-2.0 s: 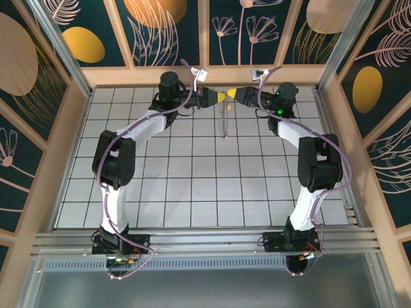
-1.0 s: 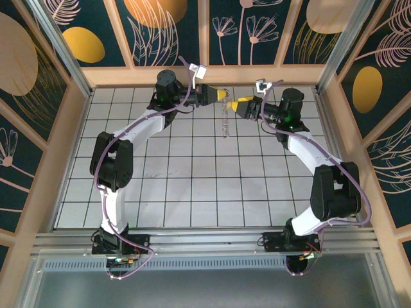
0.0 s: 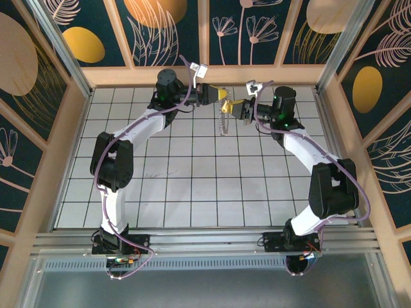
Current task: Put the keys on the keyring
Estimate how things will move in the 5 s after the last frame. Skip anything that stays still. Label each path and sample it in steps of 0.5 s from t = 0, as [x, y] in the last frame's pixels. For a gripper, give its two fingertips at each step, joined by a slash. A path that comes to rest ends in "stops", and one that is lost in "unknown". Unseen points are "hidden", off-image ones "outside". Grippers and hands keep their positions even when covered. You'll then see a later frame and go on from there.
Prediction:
large metal keyring with small rings: [224, 114] [218, 114] [220, 113] [221, 112] [222, 112] [222, 110] [220, 110] [220, 109] [220, 109] [222, 108] [231, 106]
key with yellow tag: [225, 105] [222, 106] [223, 104] [225, 102] [227, 101] [225, 99] [225, 99] [225, 98] [225, 98] [227, 98] [234, 98]
robot's left gripper: [225, 93]/[225, 93] [225, 93]/[225, 93] [225, 92]/[225, 92] [225, 91]/[225, 91] [224, 89]/[224, 89] [223, 87]/[223, 87] [223, 87]/[223, 87] [223, 87]/[223, 87] [223, 86]/[223, 86] [222, 86]/[223, 87] [214, 75]/[216, 76]
robot's right gripper: [227, 106]/[227, 106] [221, 107]/[221, 107] [219, 106]/[219, 106] [236, 112]/[238, 109] [242, 93]/[244, 92] [234, 86]/[235, 86] [231, 85]/[232, 85] [229, 84]/[229, 85] [228, 85]/[228, 85] [229, 85]/[229, 85] [234, 85]/[234, 85]

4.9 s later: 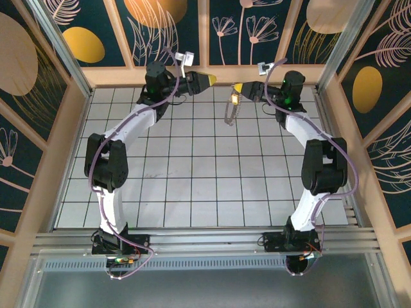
large metal keyring with small rings: [232, 106] [229, 107] [226, 108] [224, 109] stops
key with yellow tag: [235, 98] [232, 99] [228, 99] [225, 100] [224, 101] [224, 101] [224, 101] [225, 101] [229, 100] stops
robot's left gripper: [213, 78]/[215, 79] [217, 80]/[219, 81] [218, 86]/[219, 87] [218, 90]/[219, 91] [218, 91]/[219, 92] [218, 90]/[219, 91] [219, 90]/[220, 90] [220, 90]/[220, 90] [221, 89]/[221, 89] stops
robot's right gripper: [235, 86]/[235, 86] [230, 88]/[230, 88] [223, 89]/[223, 89] [223, 88]/[223, 88] [223, 89]/[223, 89] [223, 89]/[223, 89] [223, 89]/[223, 89] [223, 89]/[223, 89] [225, 87]/[225, 87] [242, 94]/[244, 93] [232, 102]/[234, 100]

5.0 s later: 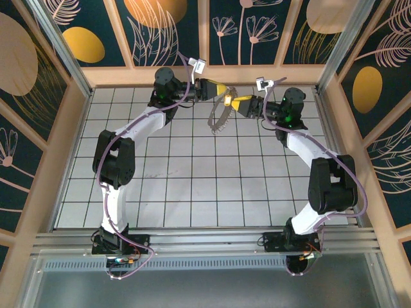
robot's right gripper: [232, 102]/[234, 100] [228, 99]/[229, 97] [228, 99]/[228, 99] [222, 100]/[222, 100] [223, 101]/[223, 101] [224, 100]/[224, 100] [224, 100]/[224, 100] [229, 102]/[231, 102] [240, 87]/[242, 88] [231, 83]/[232, 85] [229, 84]/[230, 85]

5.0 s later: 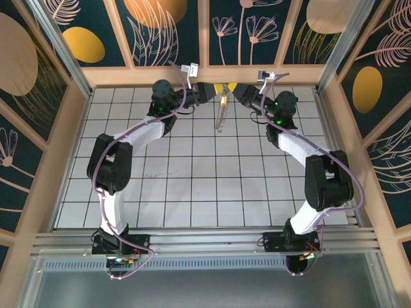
robot's left gripper: [221, 86]/[221, 86] [221, 86]/[221, 86] [221, 86]/[221, 86] [221, 86]/[221, 86] [221, 86]/[221, 86] [221, 86]/[221, 86] [221, 86]/[222, 86] [215, 79]/[217, 80] [217, 84]/[218, 85] [218, 86]/[219, 87] [221, 88]/[221, 88]
robot's right gripper: [229, 84]/[230, 85] [230, 84]/[231, 85] [228, 86]/[229, 86] [227, 86]/[228, 87] [226, 87]/[227, 87] [224, 89]/[225, 89] [226, 87]/[226, 87] [228, 86]/[228, 86] [226, 91]/[226, 91] stops

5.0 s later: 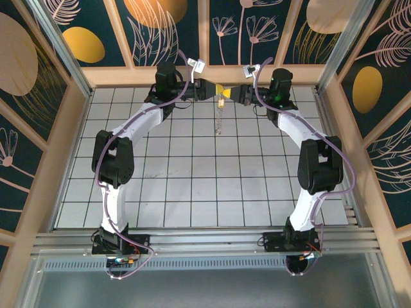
large metal keyring with small rings: [220, 112] [220, 111] [219, 110] [220, 111] [223, 112] [224, 112] [225, 112] stops
key with yellow tag: [221, 101] [221, 101] [222, 101] [222, 100] [224, 100] [225, 101] [227, 102] [226, 102] [227, 102] [230, 103] [231, 100]
robot's right gripper: [223, 92]/[223, 92] [223, 91]/[223, 91] [223, 90]/[223, 90] [225, 90]/[226, 89] [237, 95]/[238, 94] [228, 104]/[231, 101] [225, 105]/[228, 101] [226, 104]/[226, 104] [227, 105]/[227, 105] [231, 105]/[231, 105] [234, 101]/[234, 101]

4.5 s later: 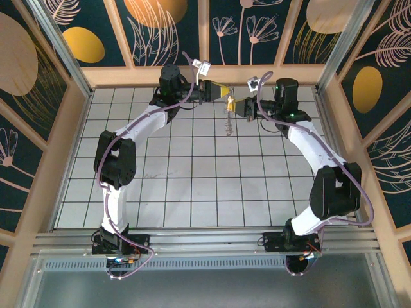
key with yellow tag: [230, 103] [231, 100] [233, 97] [234, 95] stops
robot's right gripper: [231, 105]/[231, 105] [234, 101]/[234, 101] [234, 98]/[234, 98] [234, 95]/[234, 95] [235, 95]/[235, 95] [235, 102]/[235, 102] [234, 92]/[234, 92] [235, 98]/[235, 97] [236, 96]/[236, 96] [235, 93]/[235, 93] [238, 95]/[238, 95]

